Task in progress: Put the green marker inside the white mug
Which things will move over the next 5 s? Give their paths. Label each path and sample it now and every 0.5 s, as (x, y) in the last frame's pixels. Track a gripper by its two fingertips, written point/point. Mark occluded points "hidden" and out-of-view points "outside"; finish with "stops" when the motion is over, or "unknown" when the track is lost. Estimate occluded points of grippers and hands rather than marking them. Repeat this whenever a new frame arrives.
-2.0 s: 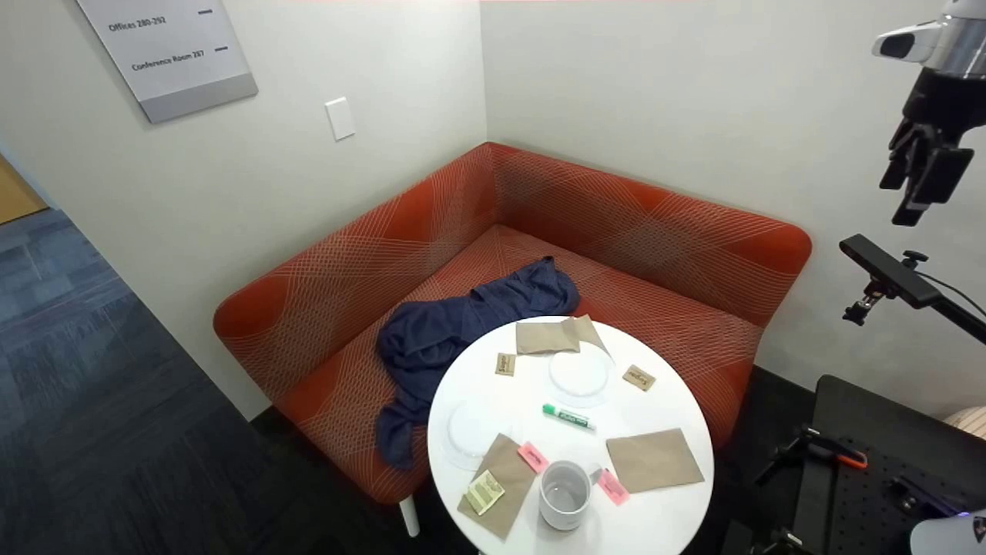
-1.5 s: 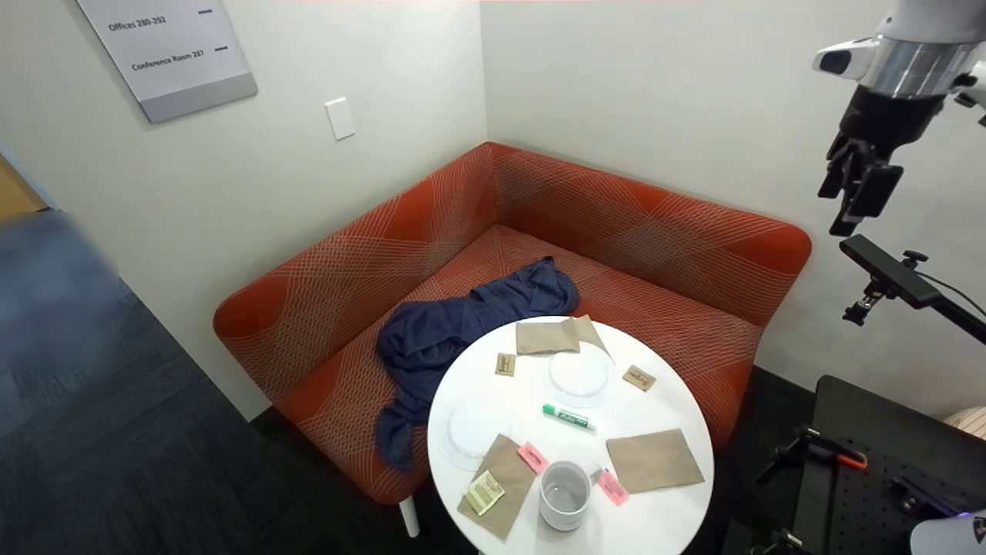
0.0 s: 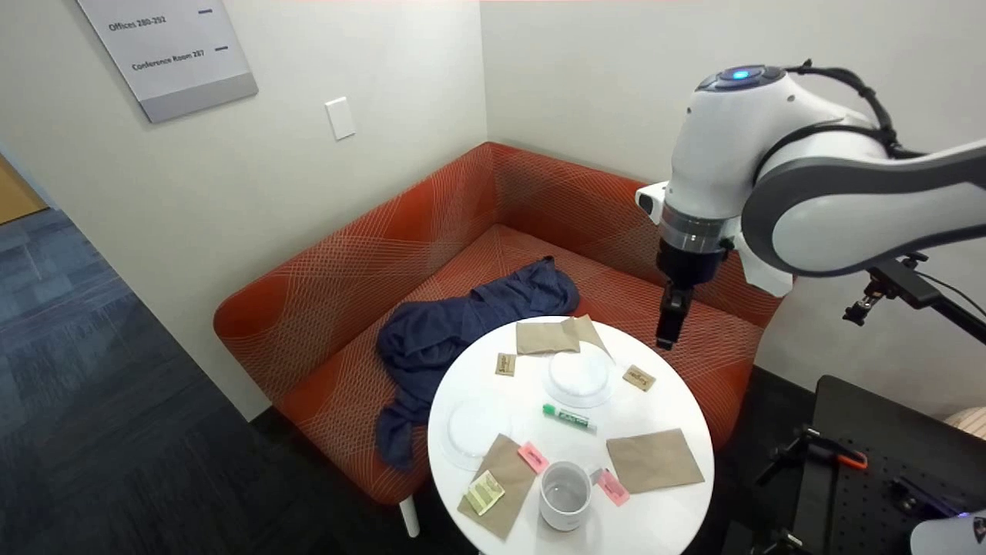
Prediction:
gripper: (672, 304)/(662, 344) (646, 331)/(635, 370) (633, 355)/(622, 394) (619, 372)/(607, 409) (613, 385)/(603, 423) (601, 389)/(592, 425) (588, 392)/(579, 427) (573, 388)/(563, 421) (568, 387)/(558, 420) (568, 391)/(558, 424) (564, 402)/(559, 419)

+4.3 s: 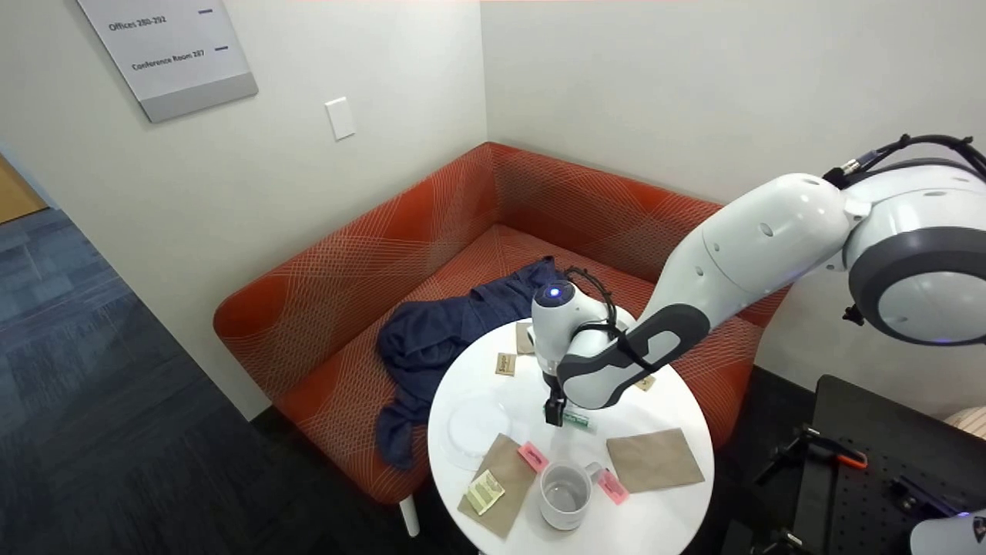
green marker: (569, 416) (569, 417) (570, 414) (571, 409) (584, 392) (601, 384) (619, 376) (599, 379) (559, 388) (542, 387) (532, 387)
gripper: (568, 389)/(558, 422) (566, 398)/(558, 423) (562, 407)/(560, 414) (563, 405)/(560, 412) (573, 385)/(571, 392) (595, 370)/(593, 378) (605, 368)/(603, 376) (590, 372)/(589, 380) (544, 380)/(544, 388) (529, 381)/(530, 388) (520, 379)/(522, 386)

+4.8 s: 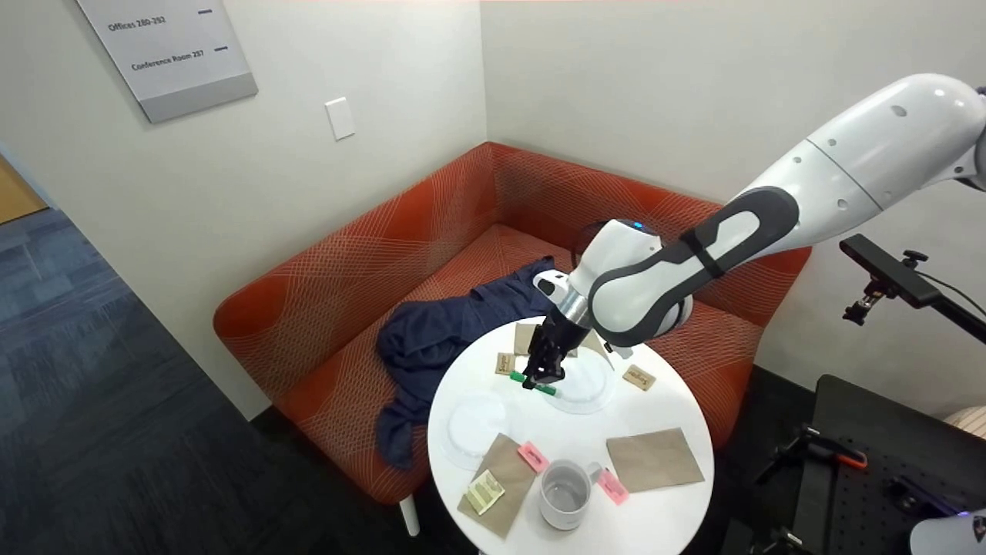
green marker: (536, 384) (525, 392) (517, 401) (518, 413) (528, 431) (543, 451) (555, 463) (555, 473) (555, 481) (558, 488) (560, 493)
gripper: (526, 378)/(527, 385) (511, 382)/(514, 389) (505, 397)/(511, 404) (508, 412)/(517, 417) (518, 429)/(529, 433) (536, 454)/(548, 456) (545, 460)/(557, 461) (545, 469)/(556, 470) (548, 476)/(563, 477) (532, 470)/(578, 471) (518, 446)/(573, 448)

